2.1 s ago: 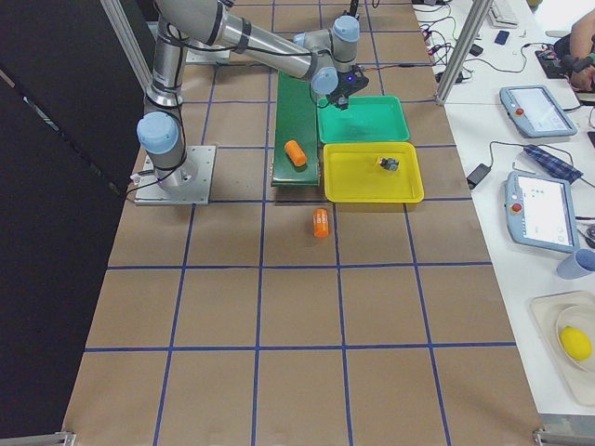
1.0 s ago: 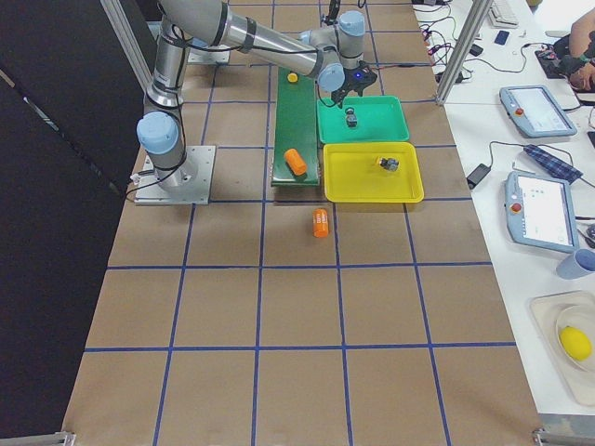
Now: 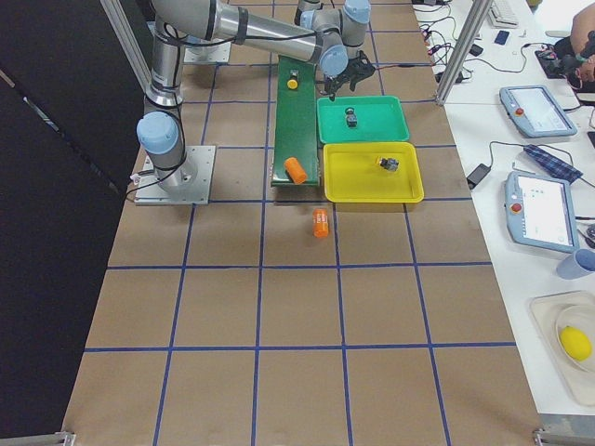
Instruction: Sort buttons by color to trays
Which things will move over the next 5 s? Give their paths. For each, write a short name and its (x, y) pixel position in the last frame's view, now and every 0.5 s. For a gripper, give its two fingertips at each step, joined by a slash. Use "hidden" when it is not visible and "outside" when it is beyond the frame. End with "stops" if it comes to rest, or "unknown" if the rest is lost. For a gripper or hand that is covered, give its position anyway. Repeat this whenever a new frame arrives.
yellow push button: (293, 81) (293, 83) (293, 86) (293, 89) (293, 92) (293, 95) (293, 98) (293, 101) (293, 104) (293, 107) (294, 109)
plain orange cylinder: (296, 170) (296, 174) (299, 189) (304, 205) (308, 221) stops
robot's left gripper: (295, 51)/(295, 56) (304, 36)/(306, 48) (315, 2)/(316, 13) outside/(313, 3) outside outside outside stops
robot's right gripper: (351, 92)/(332, 100) (341, 89)/(322, 96) (338, 87)/(318, 93) (336, 86)/(315, 90) (325, 81)/(303, 86) (316, 86)/(294, 92) (305, 87)/(283, 92) (299, 91)/(278, 94) (303, 95)/(282, 98) (297, 101)/(277, 104) (295, 103)/(287, 105)

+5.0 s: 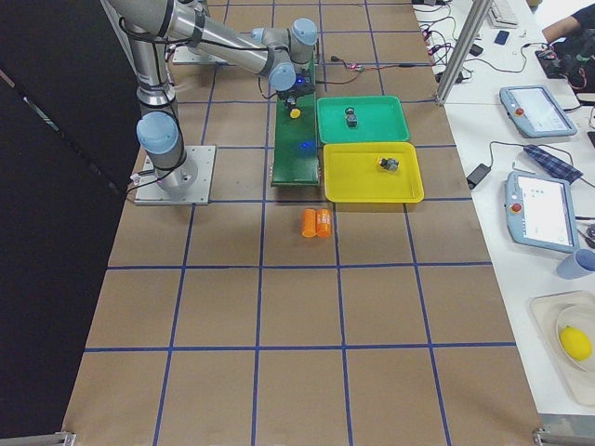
yellow push button: (293, 110) (305, 107) (336, 116) (357, 133) (372, 151) (370, 166) stops
green push button: hidden hidden (295, 91) hidden hidden hidden hidden (295, 105) (295, 107) (295, 111) (295, 114)
robot's right gripper: (295, 103)/(287, 105) (307, 101)/(299, 104) (339, 113)/(332, 117) (365, 136)/(358, 141) (369, 146)/(359, 154) (374, 129)/(357, 145) (347, 89)/(335, 105) (322, 80)/(317, 96) (316, 93)/(310, 107) (306, 102)/(300, 116) (301, 109)/(295, 120)

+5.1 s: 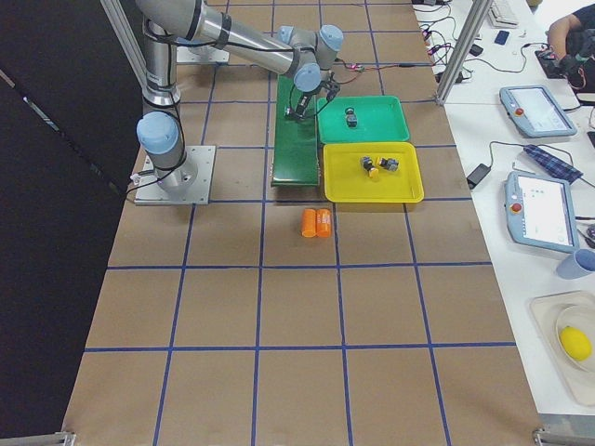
green push button: (295, 114) (303, 106) (317, 109) (331, 114) (346, 119) stops
robot's right gripper: (300, 112)/(296, 119) (308, 105)/(305, 111) (333, 88)/(330, 96) (344, 90)/(342, 98) (344, 90)/(340, 105) (331, 86)/(329, 101) (308, 72)/(308, 89) (307, 81)/(305, 100) (297, 73)/(294, 92) (292, 71)/(291, 89) (294, 70)/(294, 87)

